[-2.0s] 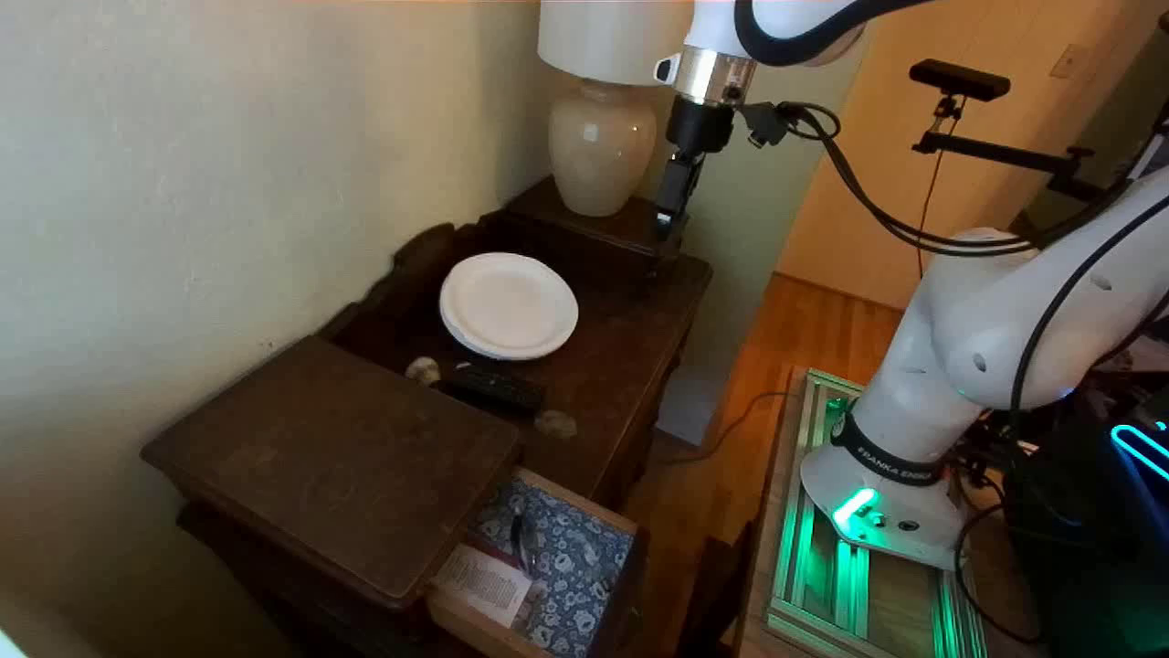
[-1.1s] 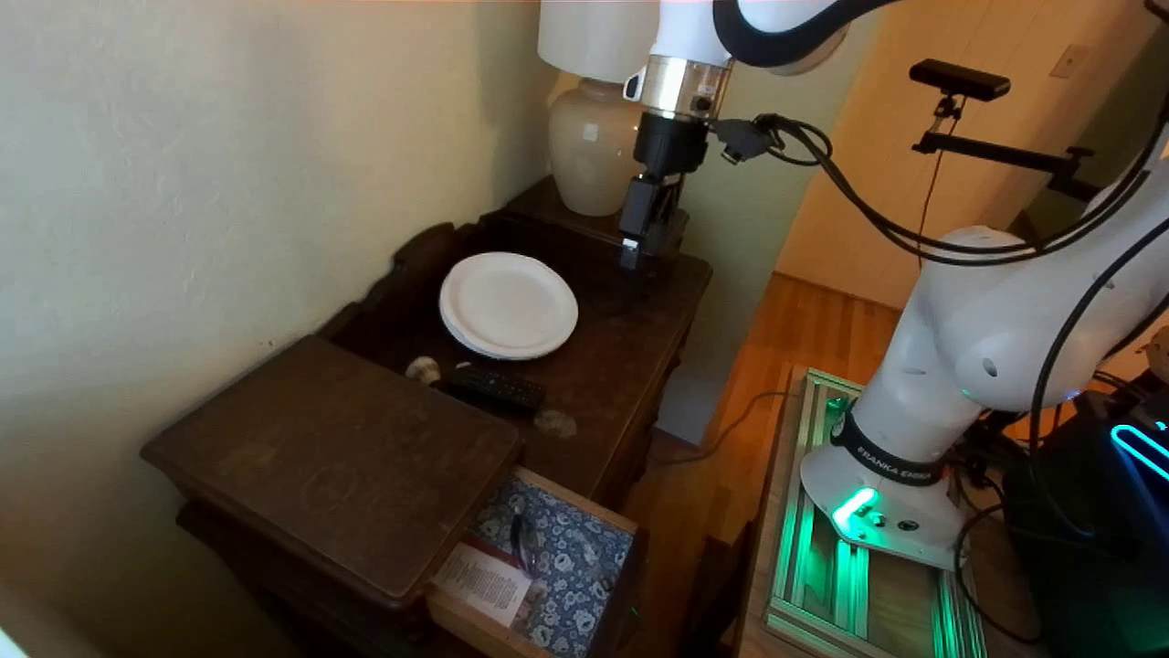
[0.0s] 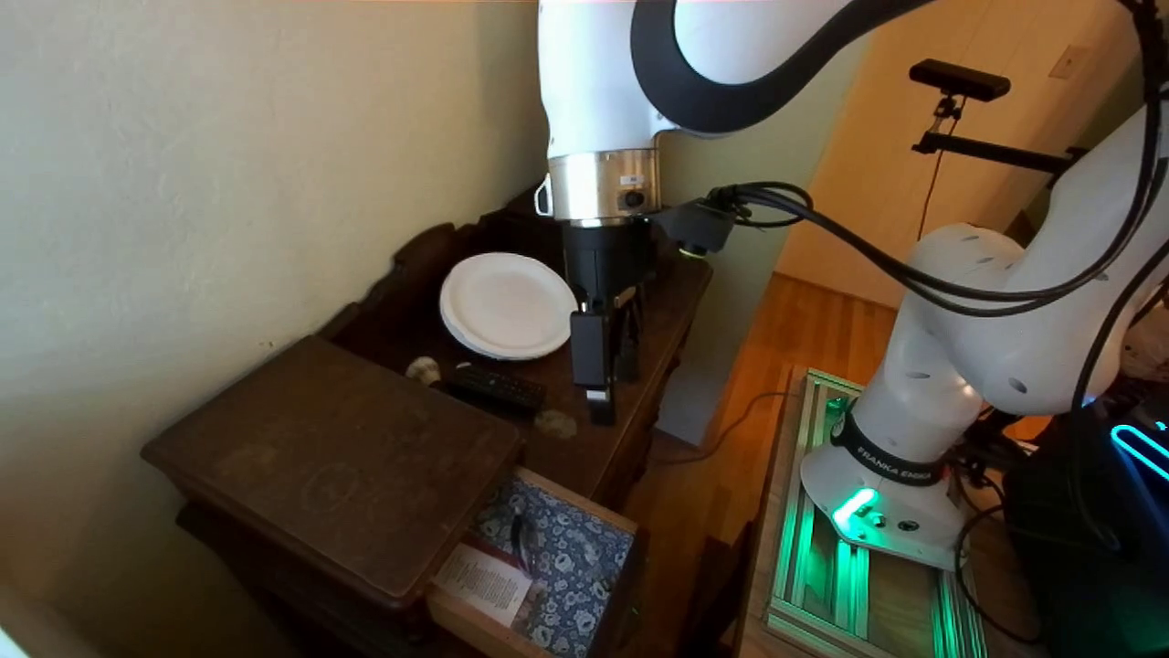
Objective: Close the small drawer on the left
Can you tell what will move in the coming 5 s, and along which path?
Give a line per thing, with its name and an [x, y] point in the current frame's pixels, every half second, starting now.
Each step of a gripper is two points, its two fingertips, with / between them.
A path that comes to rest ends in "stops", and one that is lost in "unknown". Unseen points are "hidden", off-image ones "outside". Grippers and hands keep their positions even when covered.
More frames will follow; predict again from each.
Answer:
gripper: [629, 379]/[604, 418] [634, 402]/[612, 450] [652, 504]/[639, 587] [665, 537]/[652, 625] [673, 538]/[661, 626] [704, 585]/outside [700, 635]/[697, 656] [689, 649]/[688, 654] stops

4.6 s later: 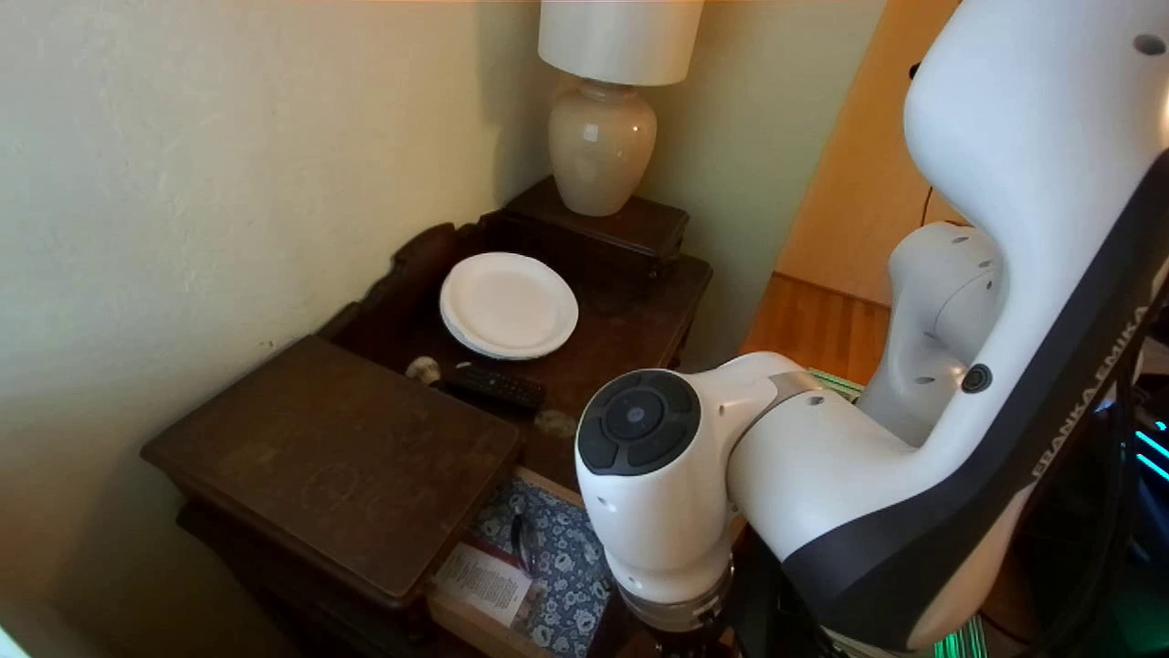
small wooden drawer with patterned liner: [526, 568] [526, 568] [526, 568] [526, 568] [526, 568] [526, 568] [522, 567] [510, 562] [496, 557] [479, 549] [463, 543]
gripper: [692, 650]/[691, 656] [692, 650]/[691, 656] [684, 640]/[684, 643] [677, 623]/[676, 626] [654, 609]/[653, 610] [643, 602]/[642, 604] [643, 601]/[642, 604] [627, 555]/[625, 557] [620, 545]/[620, 546] [598, 521]/[597, 522] [591, 502]/[589, 505]

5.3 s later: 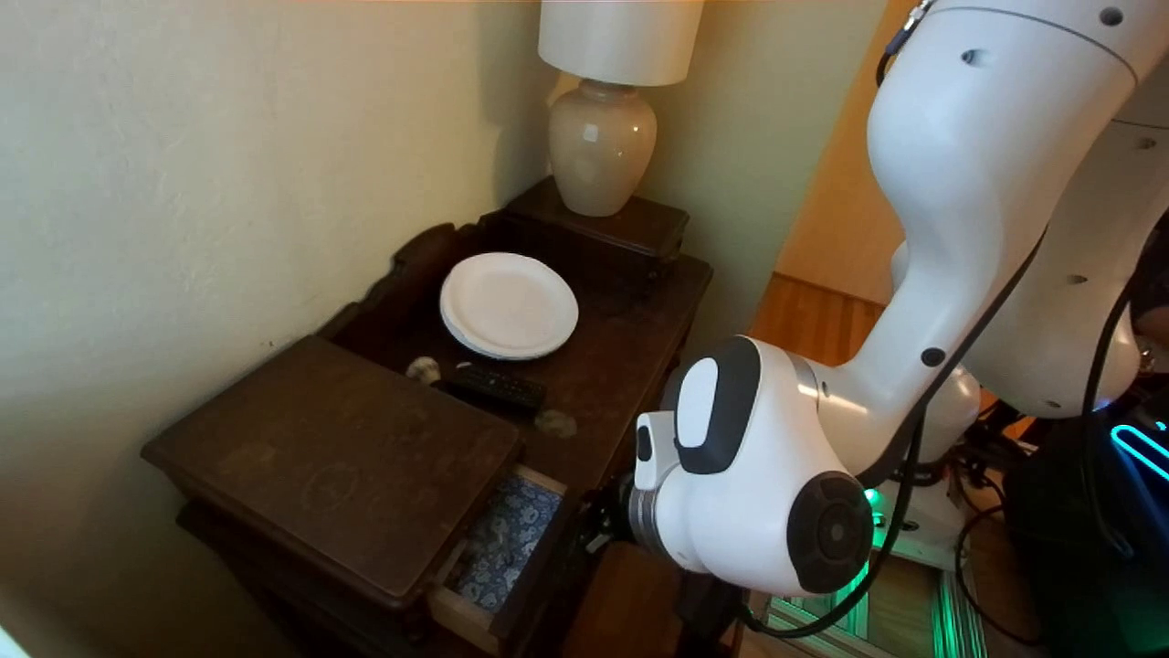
small wooden drawer with patterned liner: [462, 543] [447, 536] [446, 536] [446, 536] [446, 536] [446, 536] [446, 536] [446, 536] [444, 534] [434, 529] [412, 518]
gripper: [586, 500]/[585, 502] [556, 477]/[555, 478] [549, 469]/[548, 470] [556, 441]/[554, 442] [584, 455]/[582, 457] [567, 510]/[566, 513] [569, 557]/[568, 559] [561, 551]/[559, 555] [550, 544]/[549, 546] [534, 543]/[533, 545] [513, 526]/[512, 527]

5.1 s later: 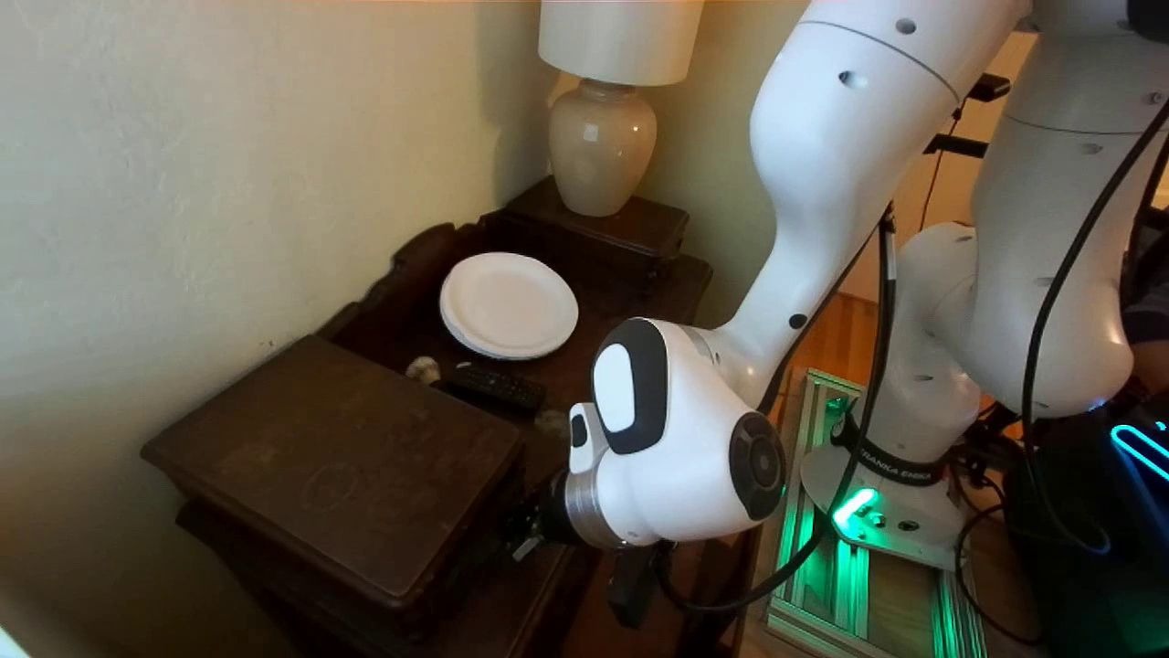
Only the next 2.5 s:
gripper: [506, 521]/[505, 523] [507, 507]/[505, 509] [512, 520]/[510, 522] [532, 537]/[530, 540] [567, 509]/[546, 534] [568, 479]/[522, 524]

